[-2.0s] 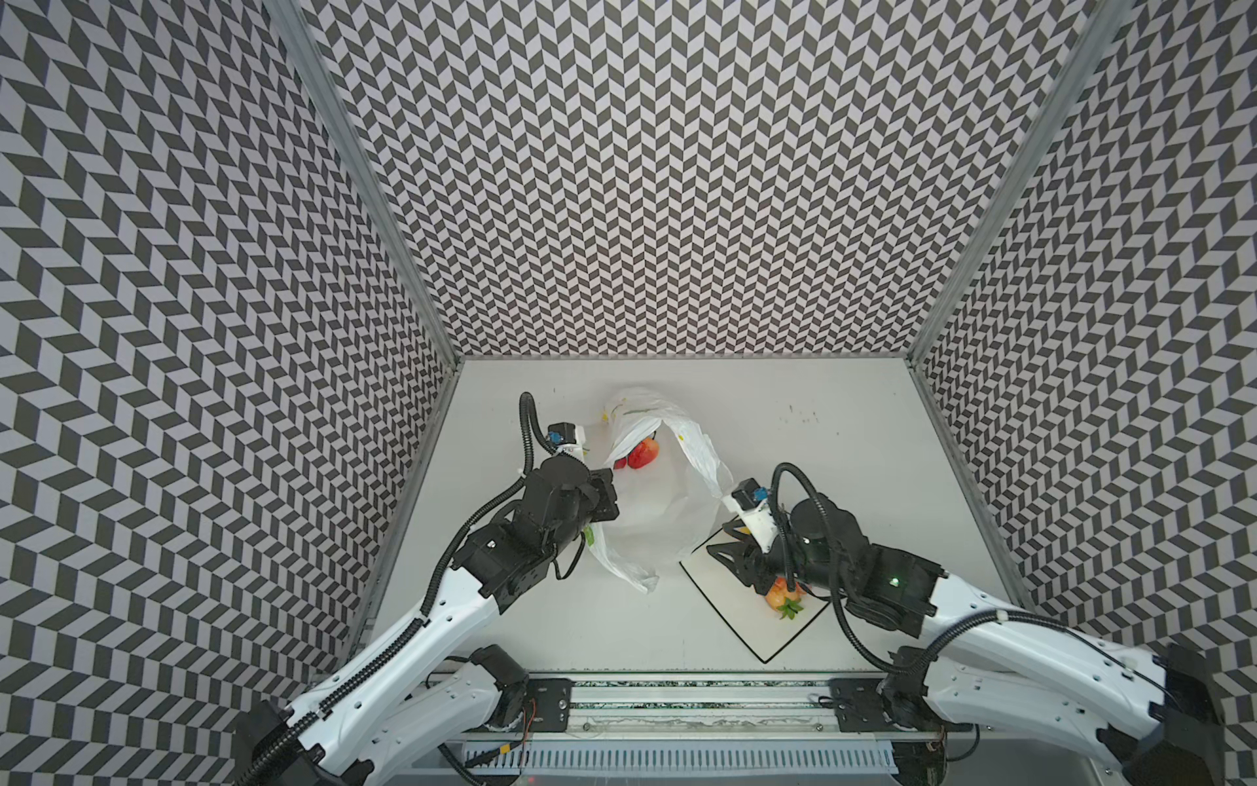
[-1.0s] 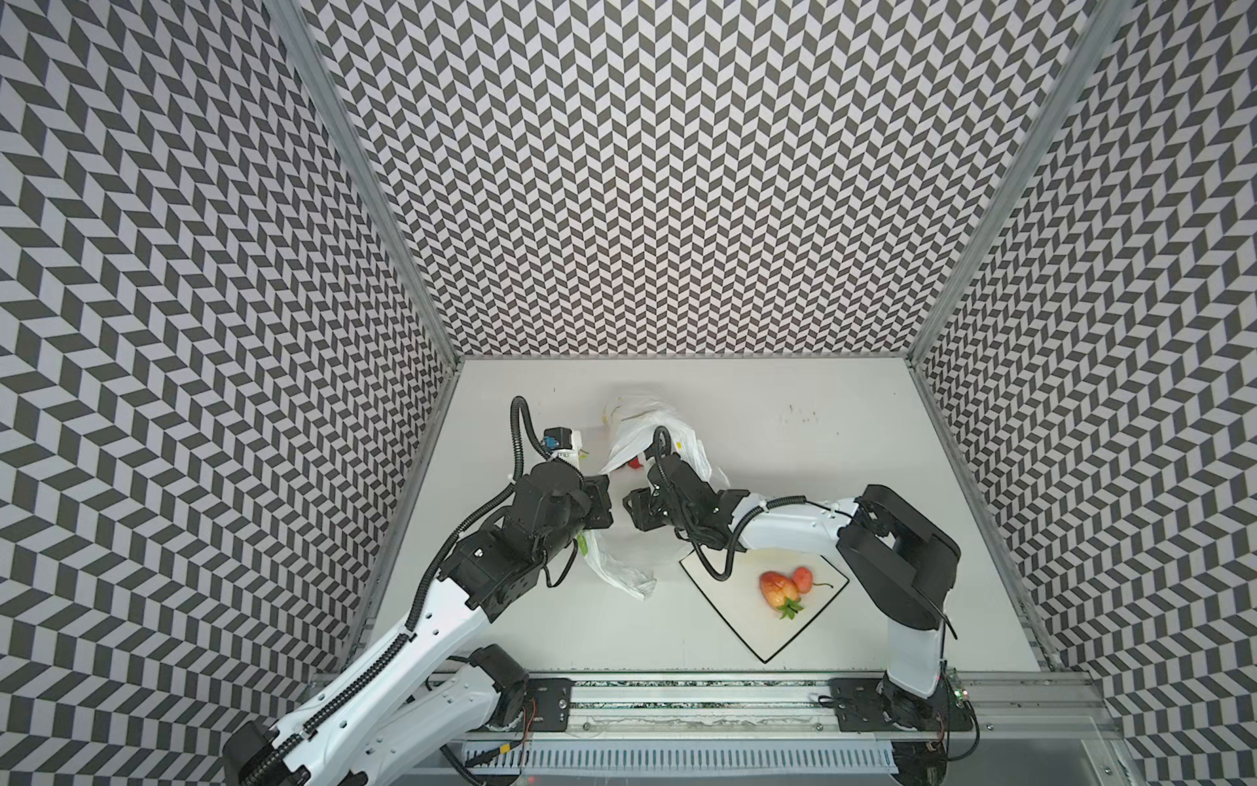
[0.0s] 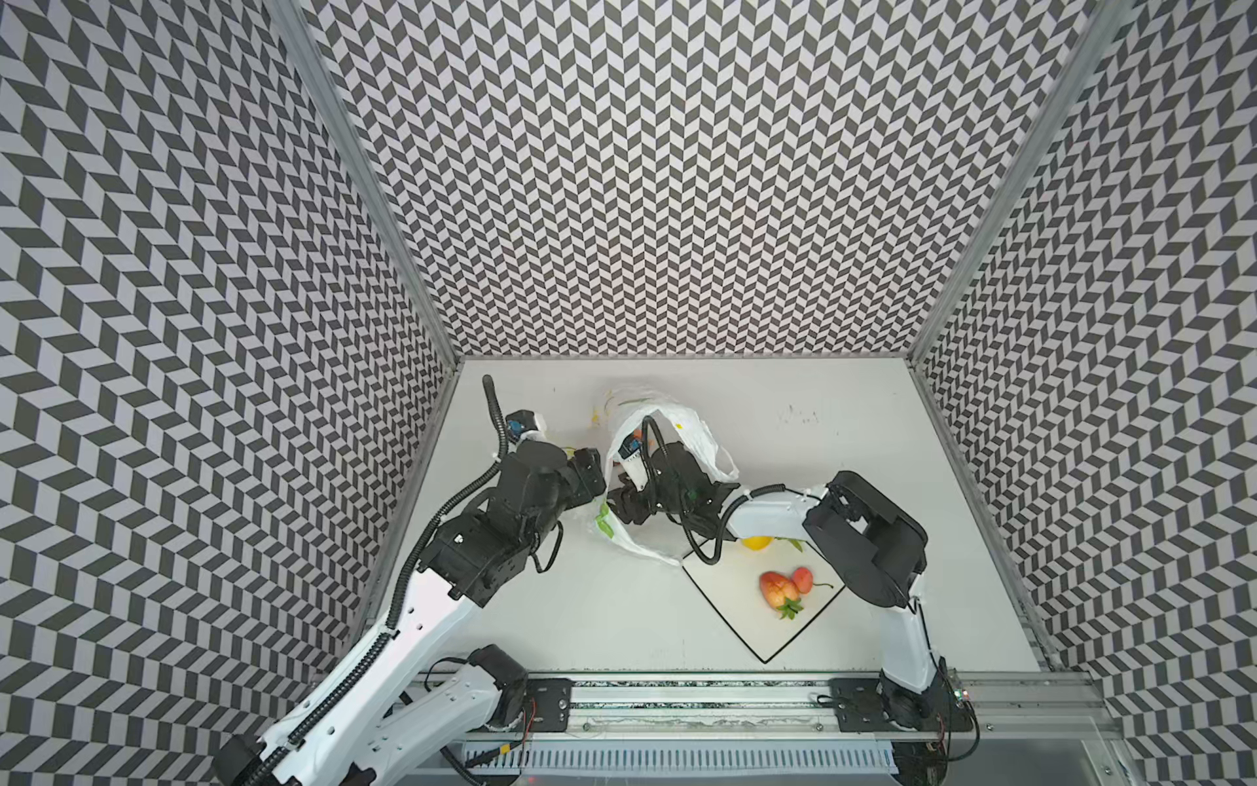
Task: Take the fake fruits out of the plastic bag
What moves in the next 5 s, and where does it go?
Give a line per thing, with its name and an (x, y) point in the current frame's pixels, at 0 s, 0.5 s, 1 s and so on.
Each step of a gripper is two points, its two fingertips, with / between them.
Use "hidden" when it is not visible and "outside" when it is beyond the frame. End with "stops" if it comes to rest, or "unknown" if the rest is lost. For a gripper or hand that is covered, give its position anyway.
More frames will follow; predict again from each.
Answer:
white plastic bag with lemon print: (660, 474) (649, 475) (638, 476) (631, 484) (623, 492) (616, 498) (616, 493) (611, 488) (602, 484) stops
robot's left gripper: (553, 467)/(595, 452) (511, 481)/(539, 441) (540, 475)/(552, 450) (551, 430)/(551, 430) (557, 435)/(557, 434) (524, 430)/(558, 405) (585, 471)/(628, 464) (591, 506)/(644, 501) (596, 513)/(650, 513) (603, 517)/(620, 518) (600, 531)/(600, 531)
robot's right gripper: (600, 498)/(617, 480) (595, 496)/(612, 473) (607, 508)/(623, 488) (633, 500)/(654, 494) (641, 489)/(665, 489) (633, 484)/(657, 483) (616, 492)/(632, 492) (594, 485)/(604, 487) (590, 485)/(601, 488) (590, 485)/(601, 488) (610, 500)/(634, 500)

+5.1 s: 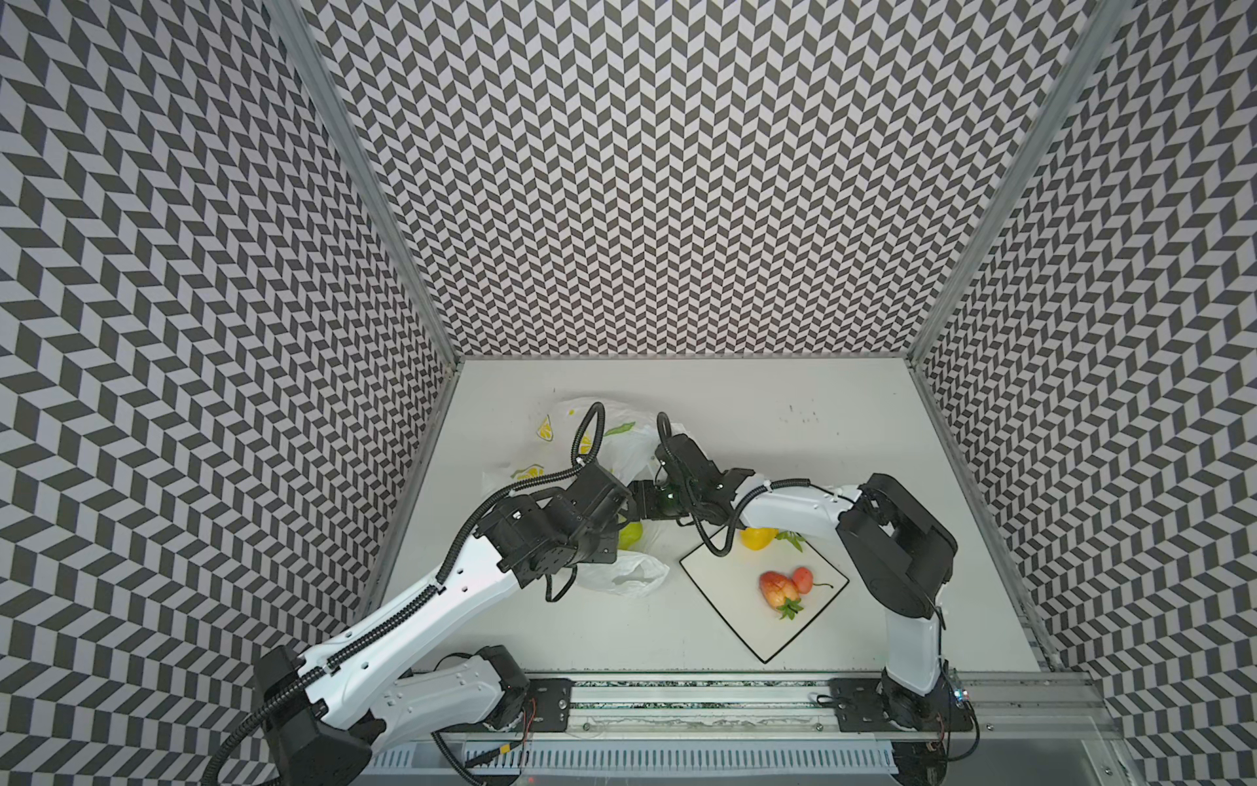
white plastic bag with lemon print: (595, 487) (593, 489) (593, 489) (585, 486) (611, 484) (634, 482) (642, 478) (653, 476) (662, 476) stops
green pear: (626, 533) (625, 534) (623, 534) (623, 531) (648, 545) (669, 563) (685, 579) (719, 599) (752, 613) stops
robot's left gripper: (598, 534)/(598, 534) (596, 541)/(596, 541) (596, 540)/(596, 540) (592, 532)/(592, 532) (594, 526)/(594, 526) (603, 505)/(603, 505) (605, 488)/(605, 488) stops
robot's right gripper: (613, 506)/(639, 505) (604, 517)/(633, 511) (606, 524)/(632, 519) (612, 521)/(634, 515) (646, 527)/(668, 518) (653, 558)/(671, 542) (670, 579)/(681, 555) (704, 593)/(721, 575) (741, 603)/(764, 589) (731, 606)/(760, 589) (730, 590)/(764, 571)

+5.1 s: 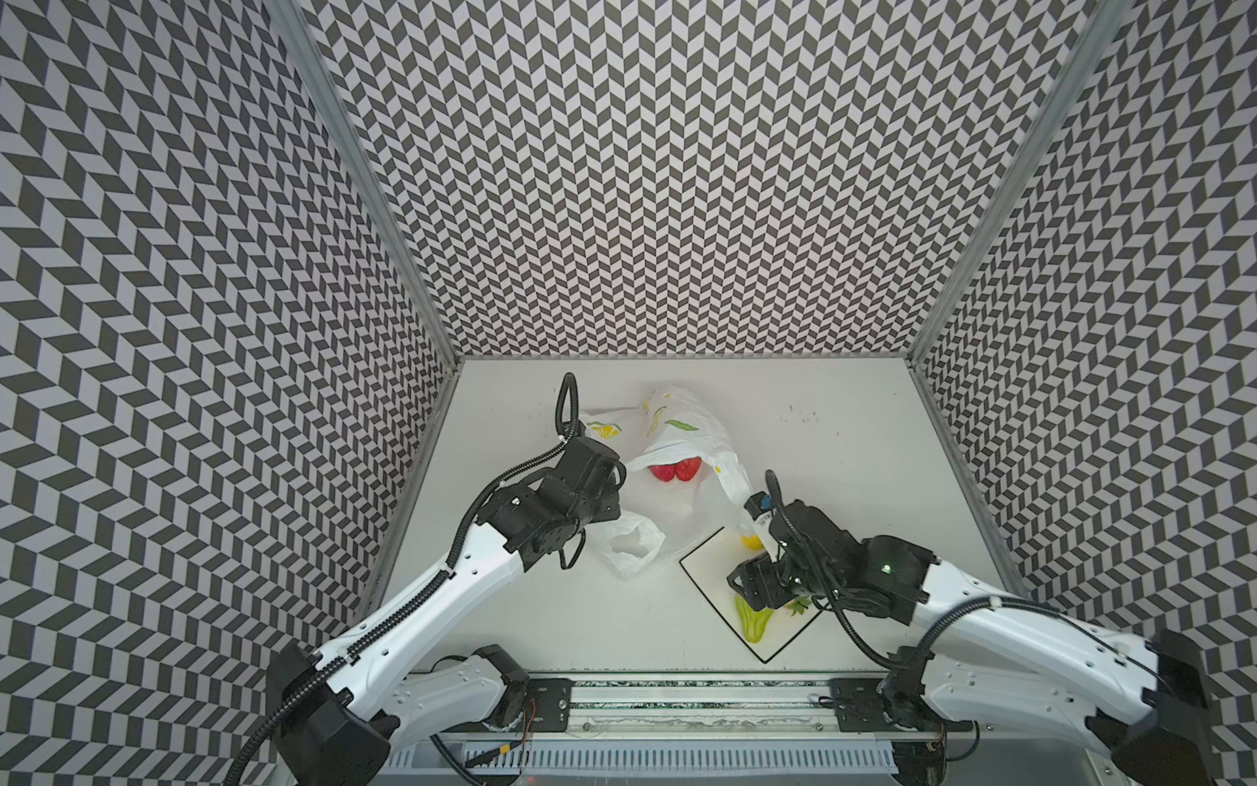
white plastic bag with lemon print: (664, 476) (662, 476) (662, 476) (645, 468) (644, 460) (645, 455) (649, 454) (652, 454) (650, 454) (646, 454) (639, 456)
robot's left gripper: (600, 488)/(600, 488) (601, 485)/(601, 485) (599, 486)/(599, 486) (590, 490)/(590, 490) (601, 504)/(601, 504) (610, 502)/(610, 502) (619, 485)/(619, 485) (619, 497)/(619, 497) (617, 507)/(617, 507) (618, 511)/(618, 511) (584, 478)/(631, 479)
robot's right gripper: (731, 580)/(763, 562) (719, 566)/(732, 544) (680, 545)/(691, 527) (667, 503)/(680, 493) (649, 478)/(675, 477) (638, 456)/(656, 467) (630, 477)/(652, 488) (628, 450)/(648, 469) (644, 438)/(669, 451) (639, 429)/(667, 441) (632, 431)/(657, 443)

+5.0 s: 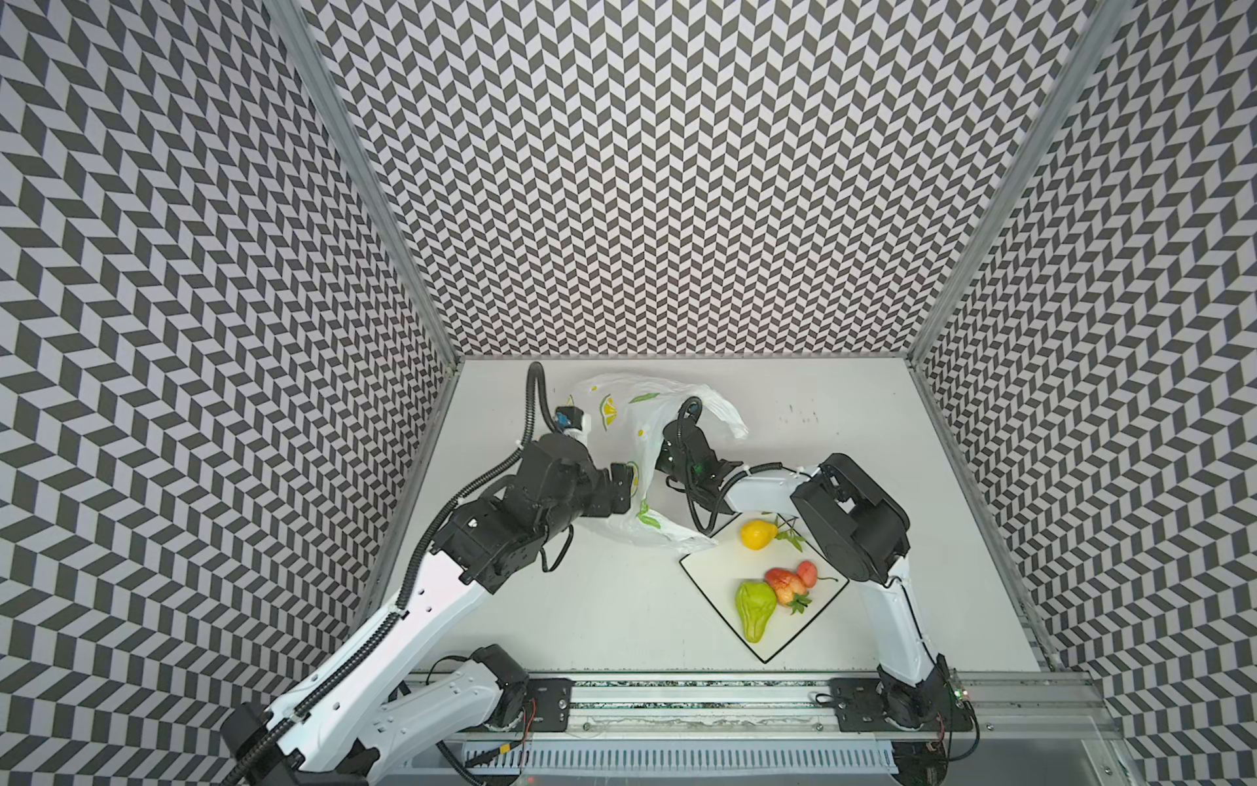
white plastic bag with lemon print: (638, 456) (631, 457) (628, 455) (628, 450) (633, 437) (635, 430) (639, 423) (641, 429) (635, 431) (628, 435) (623, 440)
robot's left gripper: (580, 469)/(629, 469) (534, 414)/(576, 390) (562, 396)/(588, 366) (598, 386)/(598, 386) (604, 350)/(604, 350) (580, 380)/(603, 369) (572, 356)/(612, 341) (620, 449)/(661, 444) (634, 469)/(675, 467) (637, 482)/(655, 482) (640, 482)/(640, 482)
robot's right gripper: (631, 432)/(657, 444) (630, 443)/(655, 455) (627, 445)/(652, 456) (629, 445)/(654, 455) (639, 447)/(666, 456) (640, 454)/(668, 461) (649, 452)/(673, 453) (623, 465)/(637, 465) (607, 471)/(623, 474) stops

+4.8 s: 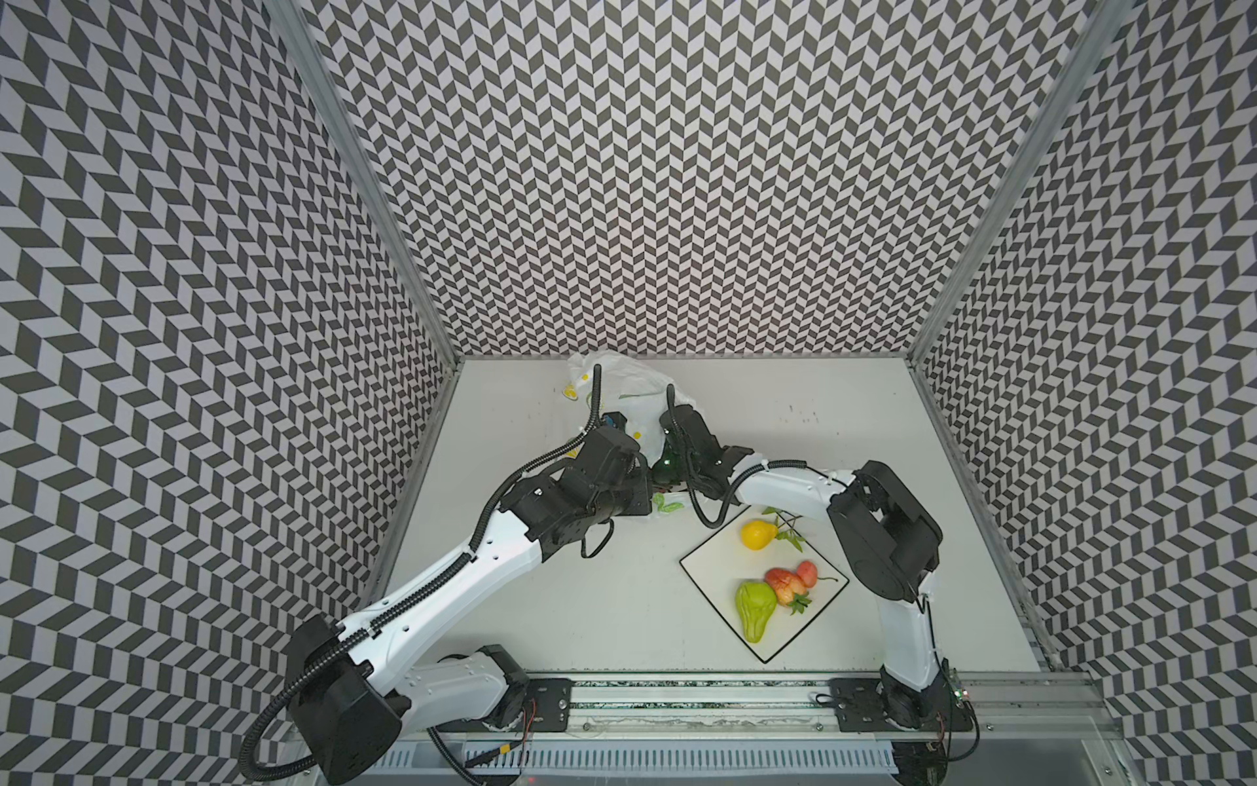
white plastic bag with lemon print: (625, 436) (621, 448) (614, 458) (602, 463) (587, 463) (580, 461) (590, 460) (600, 460) stops
red-orange apple: hidden (636, 503) (637, 503) (636, 504) (631, 506) (628, 507) (640, 491) (686, 495) (721, 534) (713, 552) (719, 564)
robot's left gripper: (643, 482)/(643, 482) (628, 504)/(628, 504) (624, 528)/(624, 528) (629, 529)/(629, 529) (628, 528)/(628, 528) (616, 516)/(616, 516) (613, 513)/(613, 513) (608, 509)/(608, 509) (601, 505)/(601, 505) stops
robot's right gripper: (605, 467)/(621, 471) (625, 484)/(645, 483) (633, 485)/(655, 482) (625, 473)/(650, 473) (605, 485)/(634, 478) (611, 481)/(631, 475) (624, 483)/(644, 476) (671, 504)/(689, 494) (716, 541)/(734, 525) (696, 561)/(711, 543) (695, 563)/(719, 537)

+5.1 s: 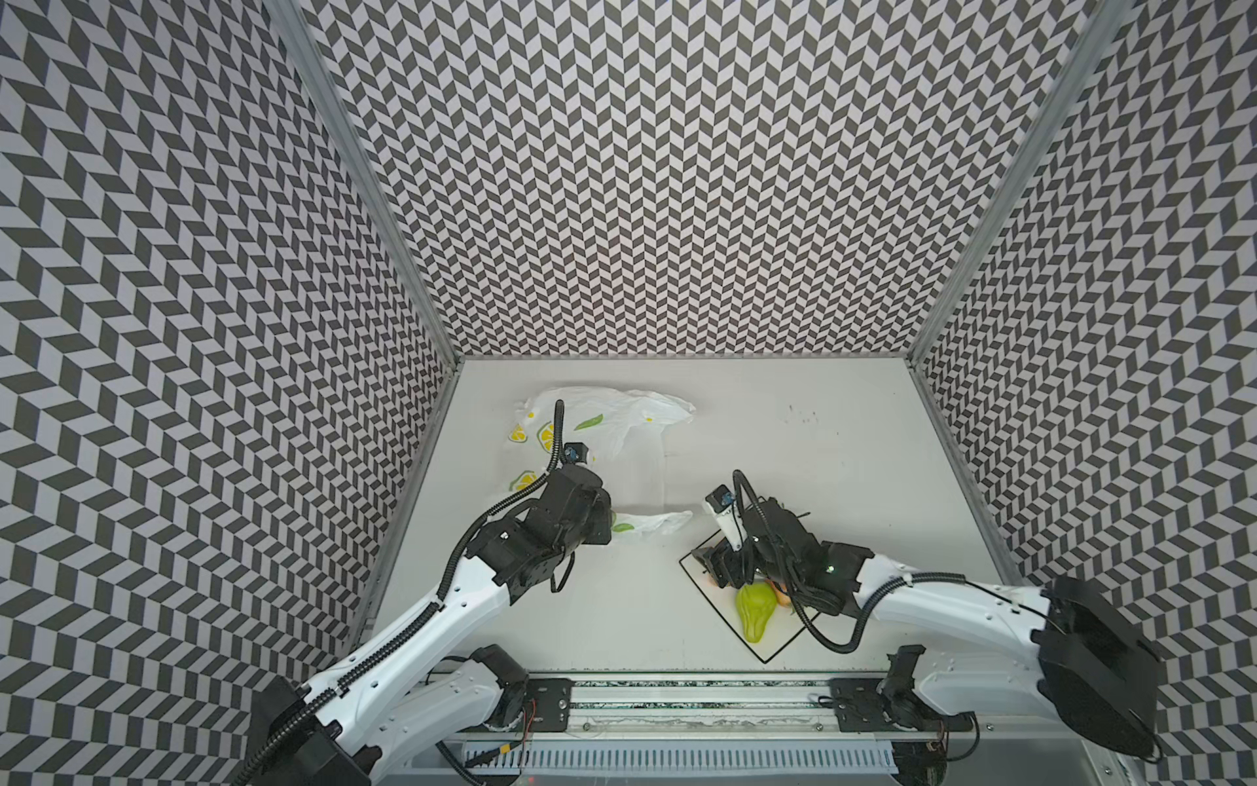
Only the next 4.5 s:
white plastic bag with lemon print: (601, 460) (601, 460) (601, 460) (592, 454) (612, 434) (625, 433) (638, 432) (638, 432) (638, 432) (625, 432)
robot's left gripper: (598, 504)/(598, 504) (598, 503)/(598, 503) (598, 503)/(598, 503) (590, 494)/(590, 494) (580, 461)/(580, 461) (589, 462)/(589, 462) (594, 470)/(594, 470) (595, 470)/(595, 470) (597, 472)/(597, 472) (603, 476)/(603, 476)
robot's right gripper: (694, 552)/(721, 525) (712, 456)/(744, 446) (678, 433)/(701, 403) (685, 409)/(685, 409) (721, 397)/(721, 397) (720, 434)/(739, 419) (711, 469)/(724, 459) (646, 496)/(655, 491) (610, 476)/(631, 467) (592, 474)/(620, 461)

